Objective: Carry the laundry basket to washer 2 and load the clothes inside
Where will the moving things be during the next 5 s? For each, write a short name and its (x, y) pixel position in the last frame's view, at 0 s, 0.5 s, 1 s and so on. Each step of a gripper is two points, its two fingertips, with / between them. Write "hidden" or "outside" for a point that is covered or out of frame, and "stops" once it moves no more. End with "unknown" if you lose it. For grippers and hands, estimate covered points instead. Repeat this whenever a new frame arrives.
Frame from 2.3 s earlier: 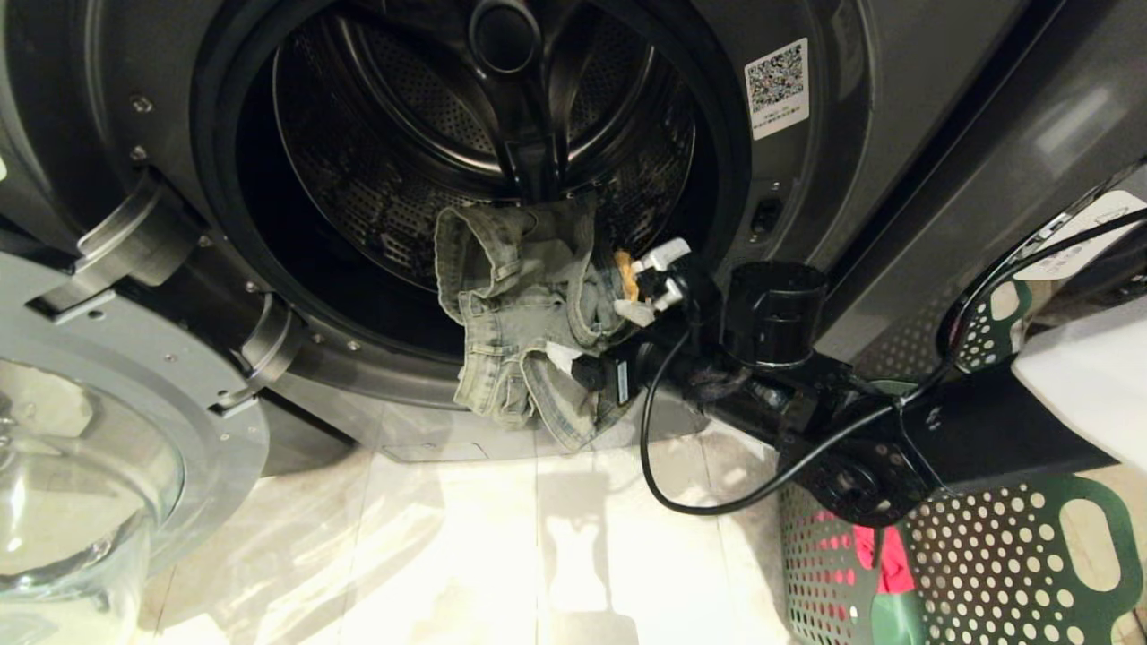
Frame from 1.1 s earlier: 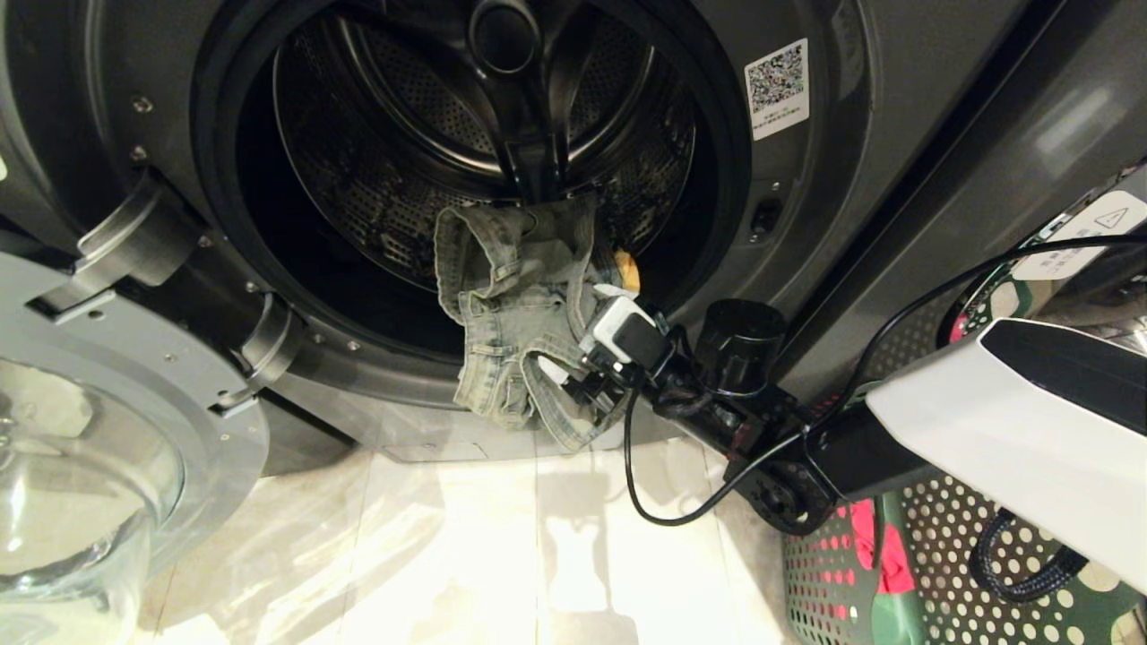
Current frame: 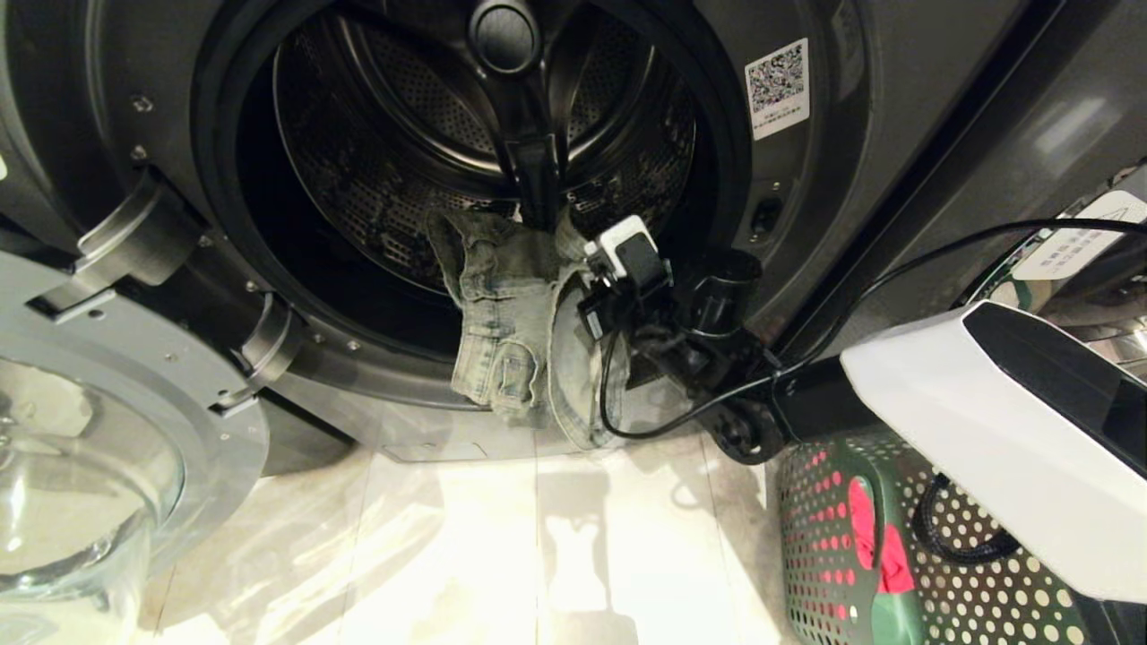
grey-green denim shorts: (529, 321) (542, 287) (543, 271) (545, 257) (544, 266) (543, 282) (546, 289) stops
robot's right gripper: (587, 252)/(598, 246) (593, 152)/(607, 150) (561, 121)/(576, 120) (561, 93)/(577, 92) (542, 162)/(556, 161) (534, 213)/(547, 211) (543, 234)/(556, 232) (562, 260)/(574, 259) (557, 221)/(593, 219) (552, 247)/(620, 238) (564, 293)/(645, 272)

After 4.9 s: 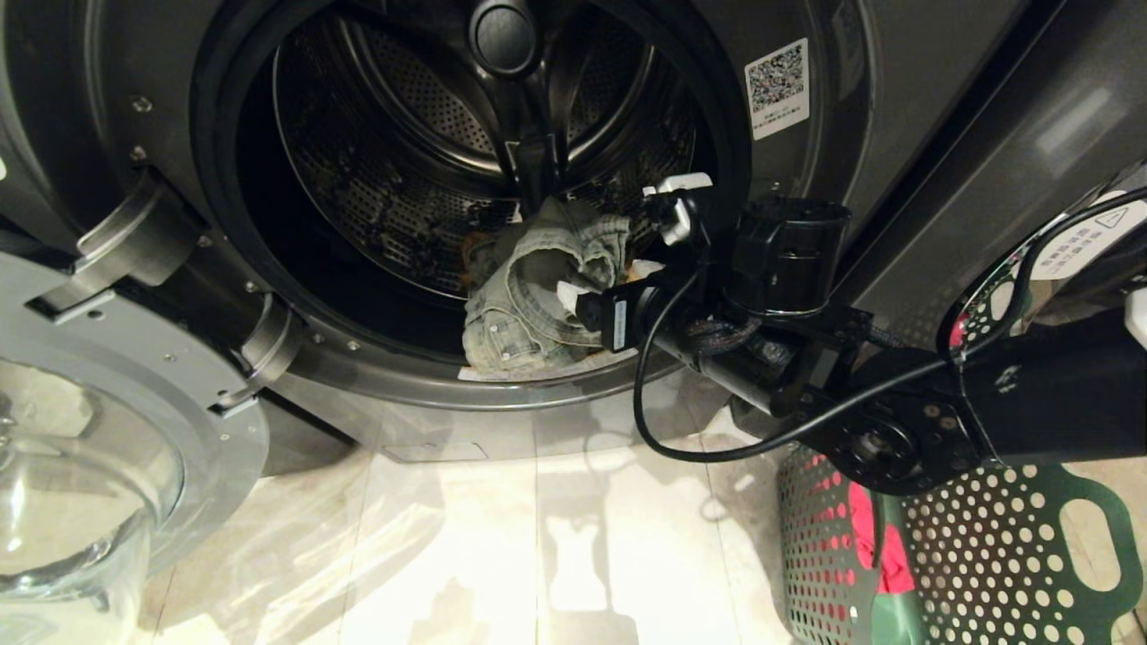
red shirt: (862, 541) (862, 541) (862, 541) (862, 541) (862, 541) (862, 541) (862, 544) (861, 546) (859, 548) (863, 556) (883, 565)
robot's right gripper: (562, 278)/(640, 260) (597, 356)/(681, 324) (811, 383)/(828, 377) (1118, 541)/(1123, 542) (1022, 576)/(1089, 610) (888, 531)/(948, 570) (815, 484)/(864, 528) (809, 482)/(853, 530) (810, 505)/(836, 536) (838, 533)/(840, 535) (894, 542)/(897, 545)

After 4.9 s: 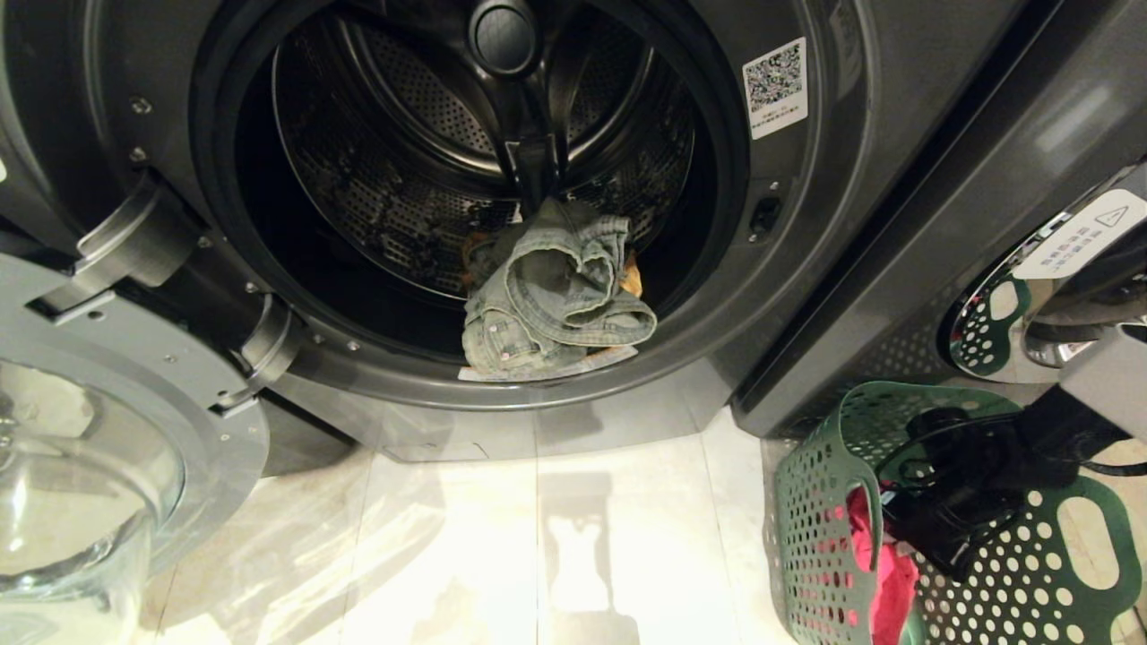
grey-green denim shorts: (554, 294) (554, 294) (554, 294) (554, 294) (554, 294) (554, 294) (554, 294) (559, 292) (713, 297) (794, 306) (836, 315)
red shirt: (871, 568) (957, 546) (979, 483) (981, 449) (952, 477) (922, 506) (901, 528) (889, 529) (880, 522) (866, 483) (849, 432)
mustard yellow garment: (550, 267) (550, 267) (550, 267) (550, 267) (550, 267) (550, 267) (550, 267) (556, 267) (689, 271) (758, 280) (793, 290)
robot's right gripper: (883, 542)/(886, 544) (1020, 522)/(1025, 525) outside (1140, 465)/(1143, 460) (1033, 495)/(1035, 489) (1006, 512)/(1008, 505) (988, 541)/(990, 534) (965, 529)/(967, 522) (962, 528)/(965, 521) (969, 494)/(973, 489) (912, 369)/(917, 367)

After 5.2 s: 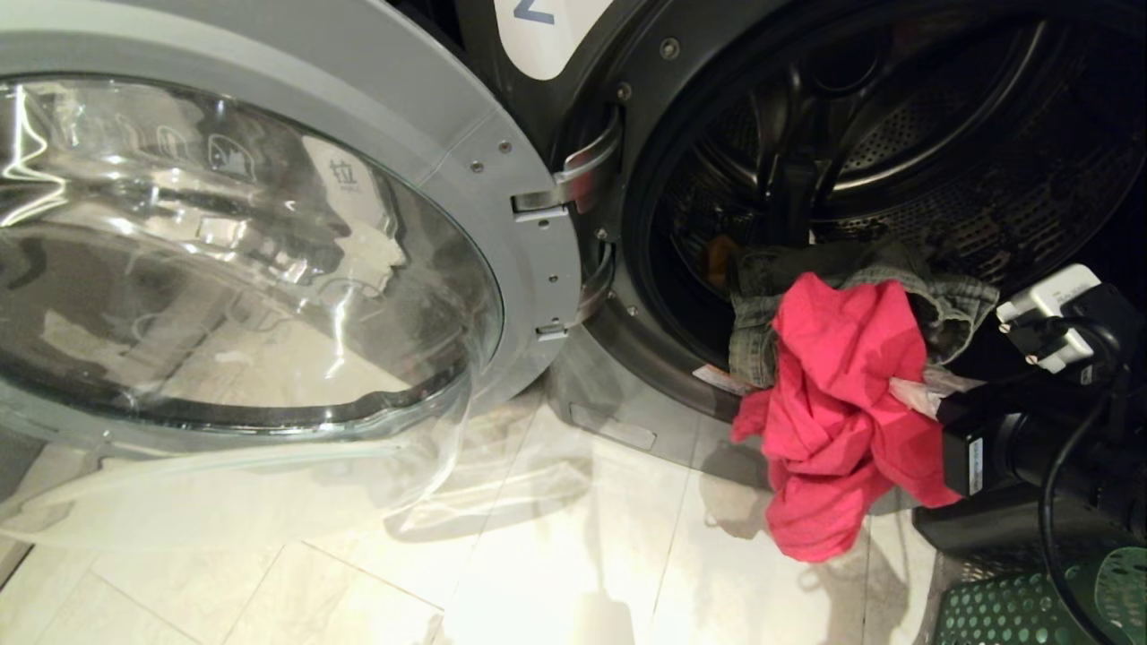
grey-green denim shorts: (853, 319) (861, 345) (852, 341) (839, 333) hidden (819, 281) (819, 281) (821, 289) (825, 298) stops
red shirt: (842, 412) (843, 440) (834, 437) (811, 425) (801, 386) (795, 336) (798, 306) (800, 313) (799, 328) stops
mustard yellow garment: (806, 294) (819, 317) (819, 317) (819, 317) (821, 318) stops
robot's right gripper: (902, 374)/(906, 371) (906, 372)/(911, 370) (891, 358)/(896, 357) (837, 320)/(842, 320) (815, 228)/(820, 227) (831, 140)/(836, 140) (860, 138)/(864, 137) (851, 184)/(855, 183) (813, 230)/(852, 222) (820, 246)/(894, 233) (826, 270)/(919, 256)

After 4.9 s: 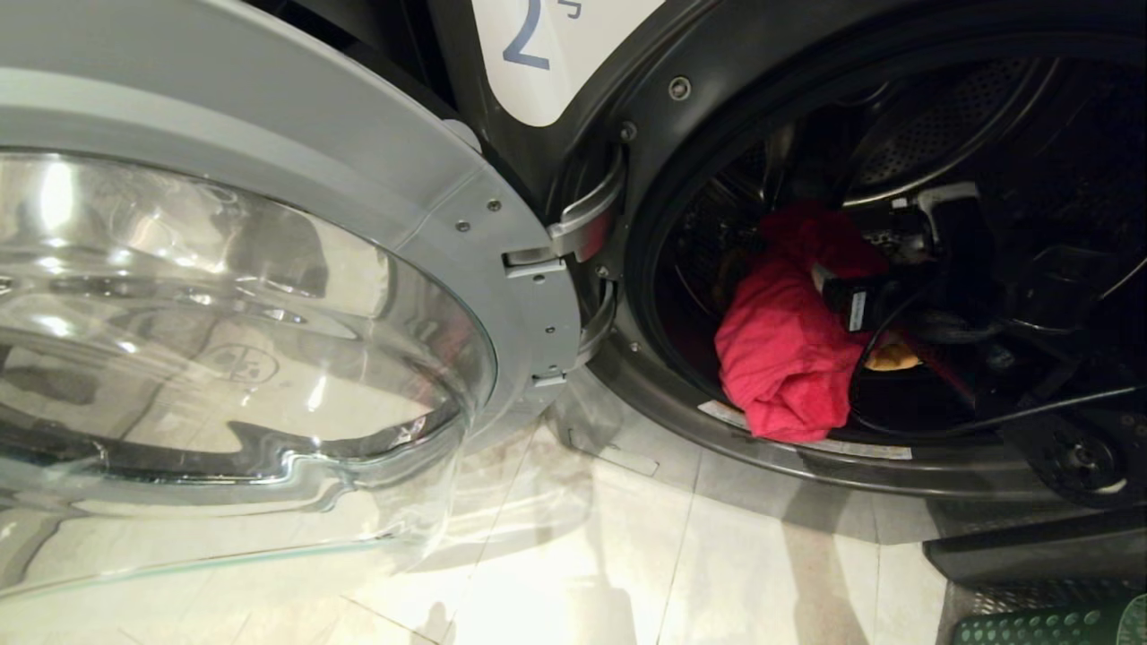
grey-green denim shorts: (828, 301) (828, 301) (828, 301) (828, 300) (831, 282) (824, 246) stops
red shirt: (805, 326) (805, 326) (805, 326) (806, 323) (820, 298) (825, 241) (813, 249) stops
robot's right gripper: (824, 261)/(916, 246) (850, 299)/(901, 289) (873, 406)/(876, 405) (799, 380)/(802, 379) (816, 306)/(819, 305) (834, 243)/(837, 243) (796, 251)/(799, 251) (836, 283)/(839, 282) (937, 366)/(941, 365) (1074, 563)/(1079, 561) outside

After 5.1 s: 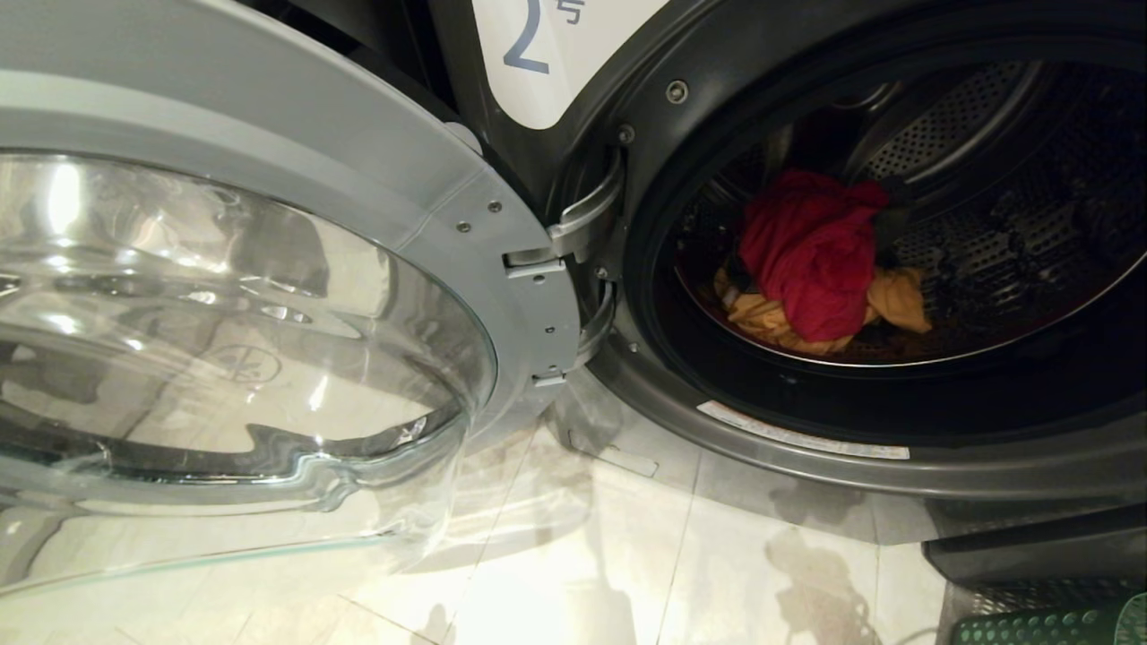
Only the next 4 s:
grey-green denim shorts: (821, 240) (821, 240) (821, 240) (821, 240) (821, 240) (804, 268) (788, 296) (771, 326) (759, 351)
red shirt: (812, 253) (812, 253) (812, 253) (812, 253) (812, 253) (795, 280) (777, 306) (761, 334) (751, 357)
mustard yellow garment: (819, 306) (819, 306) (819, 306) (819, 306) (819, 306) (804, 330) (790, 354) (775, 378) (766, 396)

